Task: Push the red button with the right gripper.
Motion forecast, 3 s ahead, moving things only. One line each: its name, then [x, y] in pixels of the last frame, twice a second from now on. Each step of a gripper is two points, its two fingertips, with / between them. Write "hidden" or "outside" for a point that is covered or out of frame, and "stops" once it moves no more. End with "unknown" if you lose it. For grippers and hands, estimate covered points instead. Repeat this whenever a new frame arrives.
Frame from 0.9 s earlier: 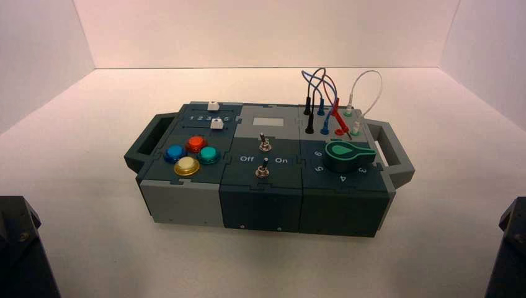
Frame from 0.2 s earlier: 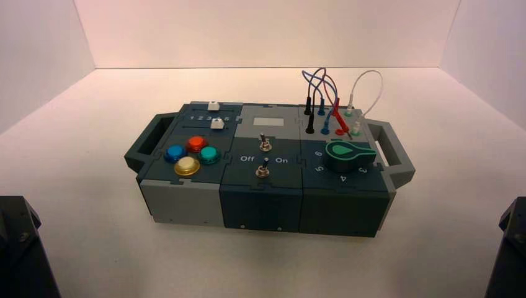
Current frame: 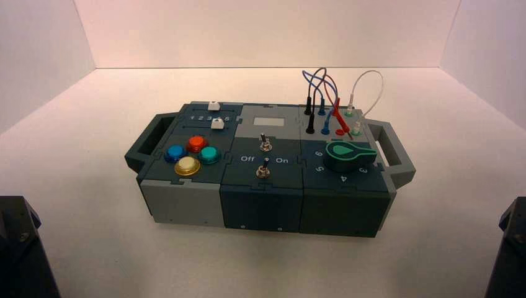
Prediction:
robot's right gripper: outside outside [327, 20]/[327, 20] [241, 65]/[241, 65] [201, 108]/[201, 107] [192, 129]/[192, 129] [194, 139]/[194, 139]

